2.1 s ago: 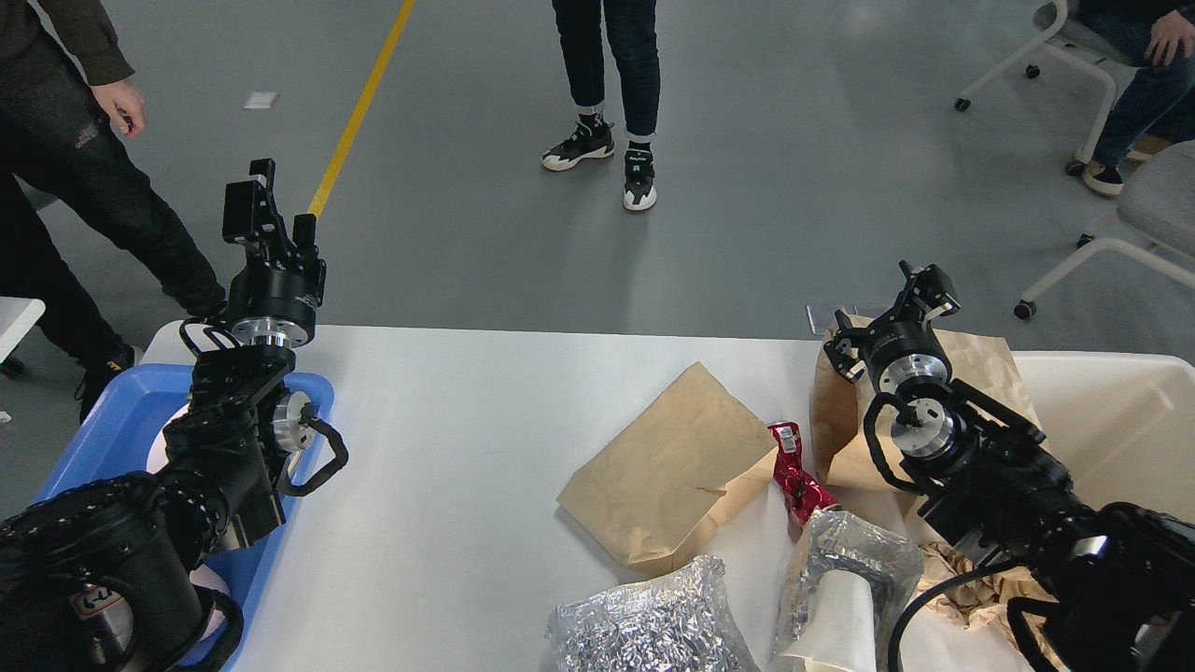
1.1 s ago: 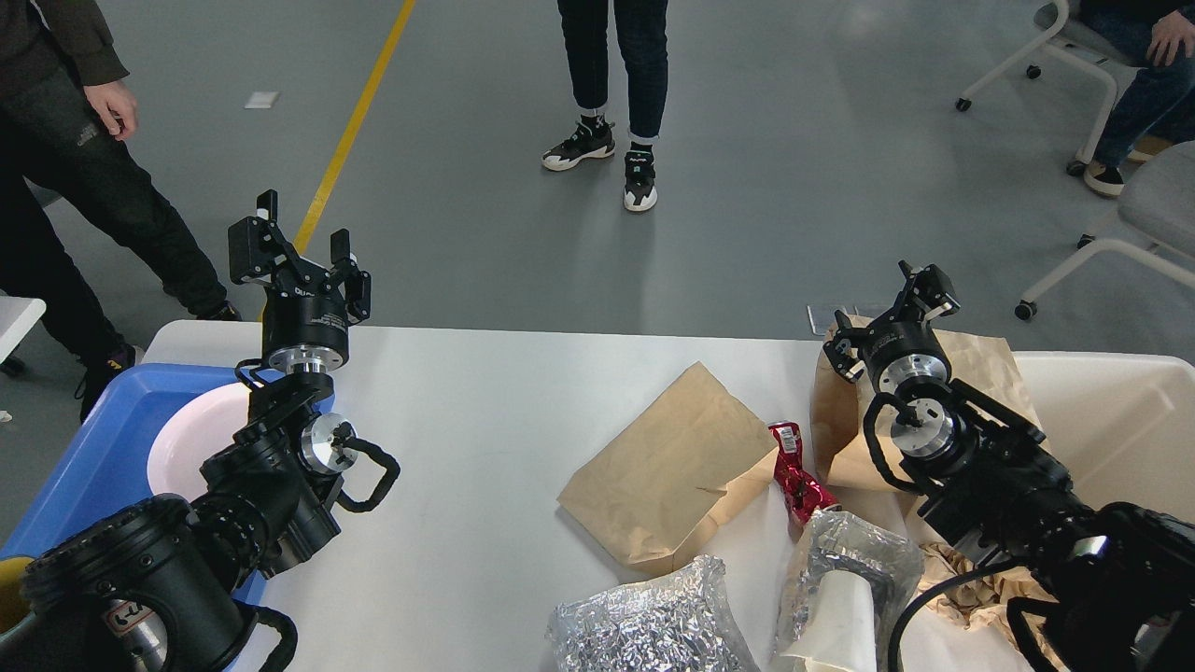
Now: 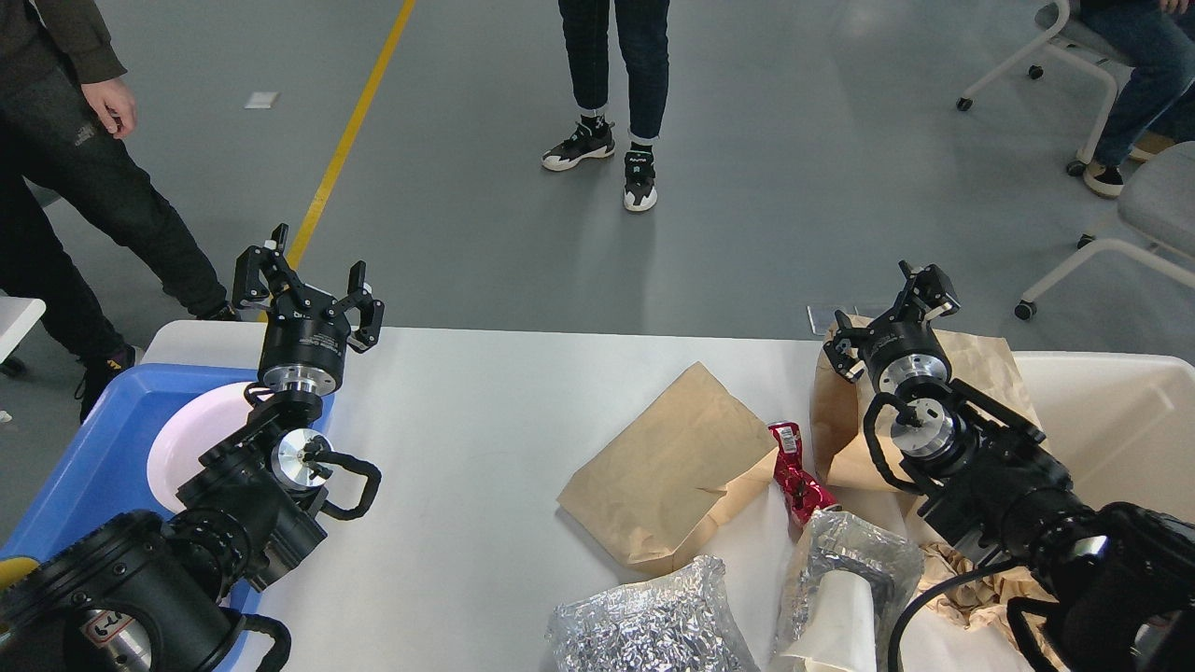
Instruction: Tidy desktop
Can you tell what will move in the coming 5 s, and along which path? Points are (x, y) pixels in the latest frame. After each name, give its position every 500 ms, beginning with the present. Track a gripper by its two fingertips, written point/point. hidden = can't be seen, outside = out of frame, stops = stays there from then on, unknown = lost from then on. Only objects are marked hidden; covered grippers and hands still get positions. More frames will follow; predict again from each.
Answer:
right gripper: (838, 312)/(904, 263) (838, 312)/(904, 263) (838, 312)/(904, 263) (838, 312)/(904, 263) (838, 312)/(904, 263) (838, 312)/(904, 263) (838, 312)/(904, 263) (838, 308)/(904, 258) (860, 232)/(937, 185) (1015, 29)/(1112, 3) (1063, 15)/(1148, 0)

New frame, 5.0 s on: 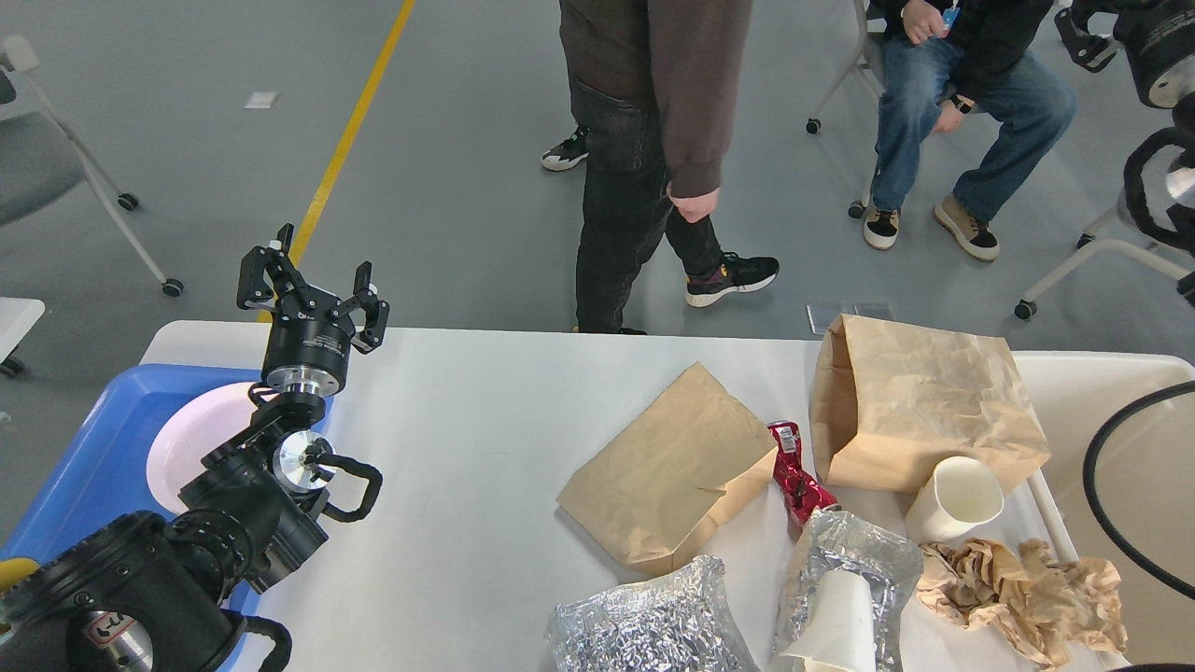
right gripper: (1062, 15)/(1148, 0) (1075, 31)/(1139, 0) (1028, 6)/(1059, 27) (776, 5)/(844, 65) (743, 80)/(814, 131) (734, 164)/(806, 209) (747, 244)/(827, 276) (795, 274)/(883, 293) (838, 297)/(929, 322) (848, 339)/(937, 365) (786, 347)/(867, 369)

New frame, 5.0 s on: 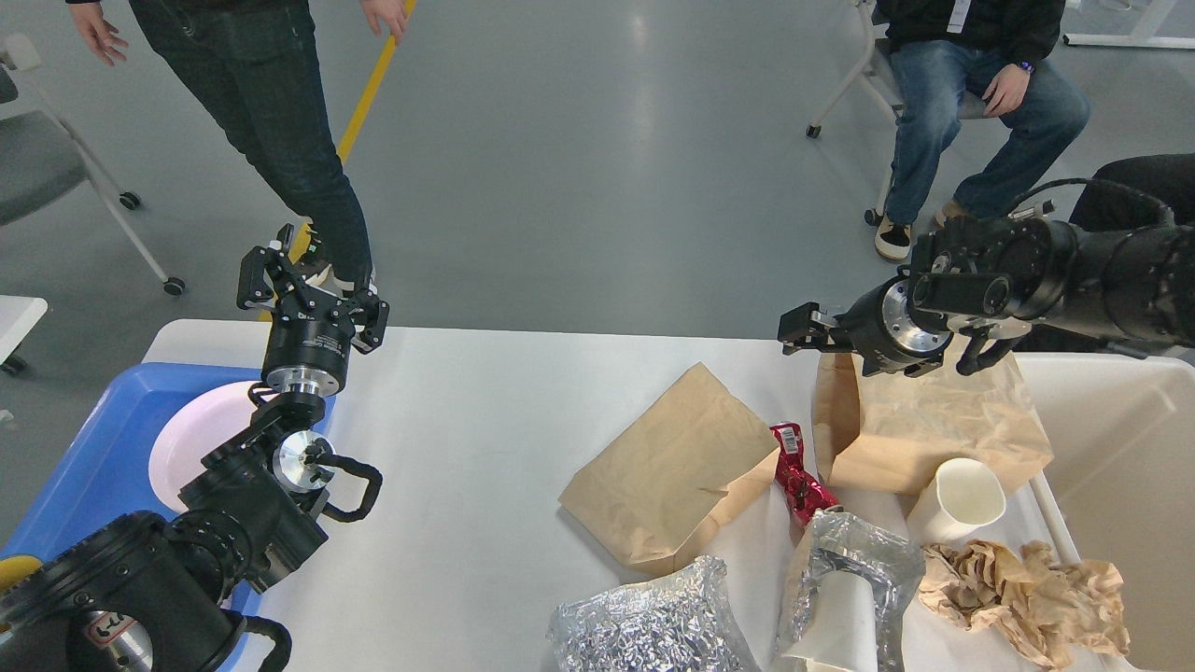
open brown paper bag: (924, 407) (924, 407) (924, 407) (924, 407) (924, 409) (924, 409) (926, 410) (928, 411) (946, 416) (924, 404) (863, 348)
right gripper: (784, 347)/(864, 370) (802, 351)/(862, 368) (823, 359)/(859, 365) (786, 384)/(823, 387) (800, 391)/(830, 394) (811, 389)/(831, 394) (820, 380)/(834, 386) (832, 386)/(843, 392) (854, 398)/(863, 403) (841, 364)/(851, 371) (822, 295)/(831, 305)

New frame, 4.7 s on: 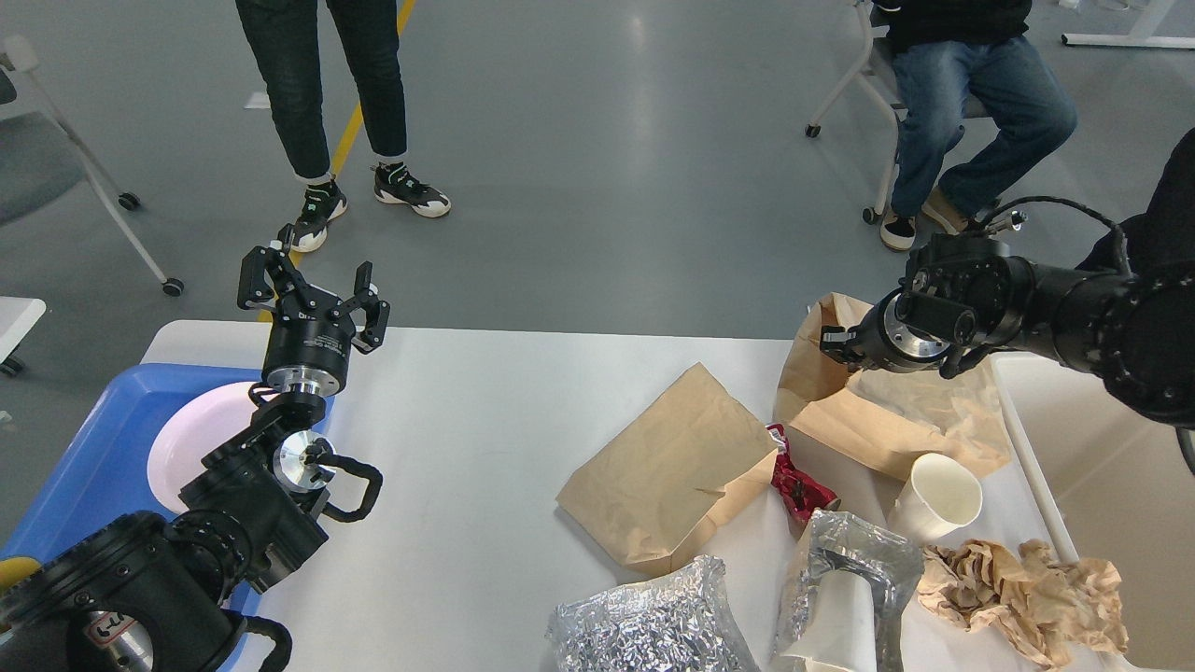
open brown paper bag: (894, 388) (839, 319) (784, 249) (931, 197) hidden hidden (1174, 427) (1153, 453) (1103, 533) (1113, 556) (1113, 556)
right gripper: (822, 340)/(831, 349) (822, 263)/(831, 273) (822, 186)/(831, 197) (990, 126)/(997, 136) outside outside outside outside outside (1099, 200)/(1136, 210) (932, 257)/(973, 265)

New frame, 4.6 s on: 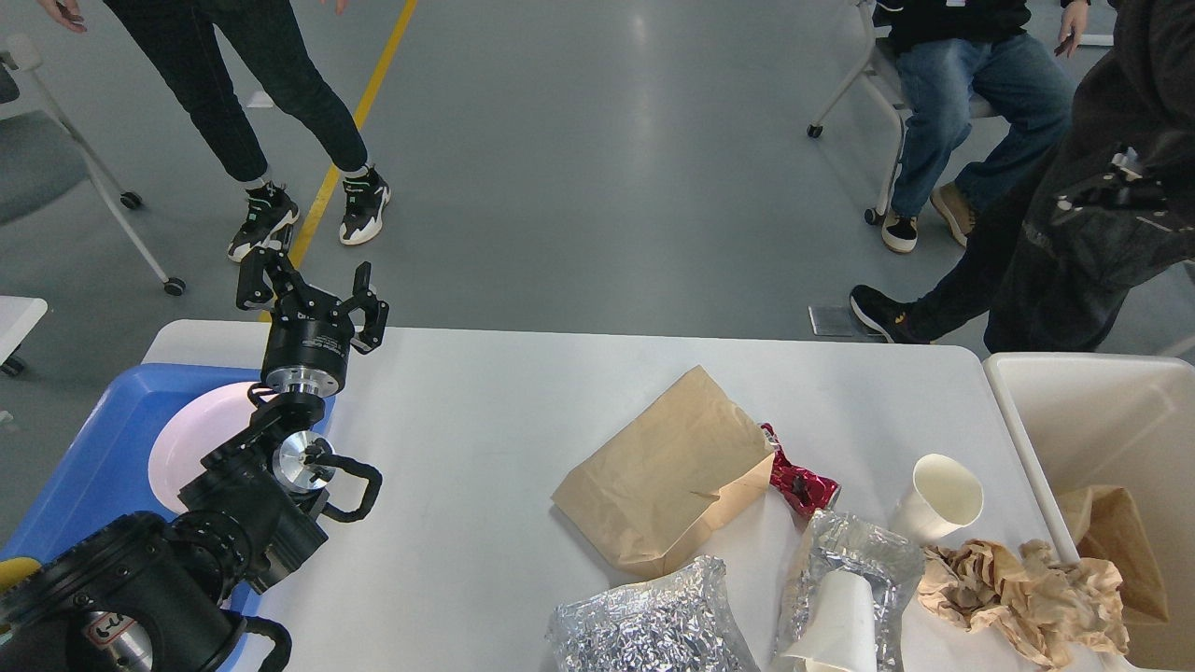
flat brown paper bag: (667, 474) (667, 474) (667, 474) (667, 474) (667, 474) (667, 474) (667, 474) (667, 477) (659, 492) (620, 492) (572, 407)
right gripper: (1057, 202)/(1102, 213) (907, 268)/(946, 276) (756, 335)/(791, 339) (687, 394)/(721, 393) (715, 468)/(757, 474) (700, 475)/(777, 516) (686, 464)/(760, 519) (688, 488)/(734, 525) (682, 522)/(701, 537) (642, 507)/(652, 514) (606, 406)/(615, 414)

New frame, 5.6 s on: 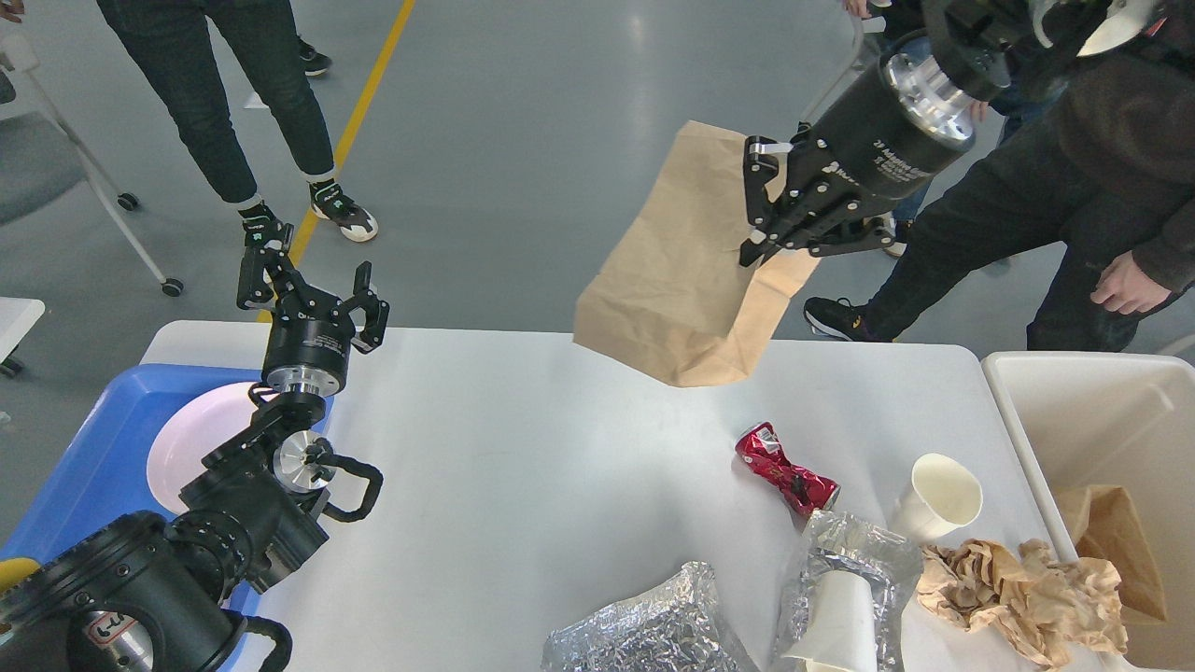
flat brown paper bag: (695, 261) (1044, 223) hidden hidden (1188, 444) (1163, 472) (1115, 520) (1098, 538) stops
right gripper: (743, 254)/(754, 261) (1070, 191)/(1084, 202) outside outside (1182, 448)/(1189, 459) (1174, 430)/(1189, 445) (1162, 394)/(1192, 417) (1125, 392)/(1175, 416) (1055, 430)/(1129, 456) (984, 469)/(1082, 495) (947, 508)/(1051, 538)

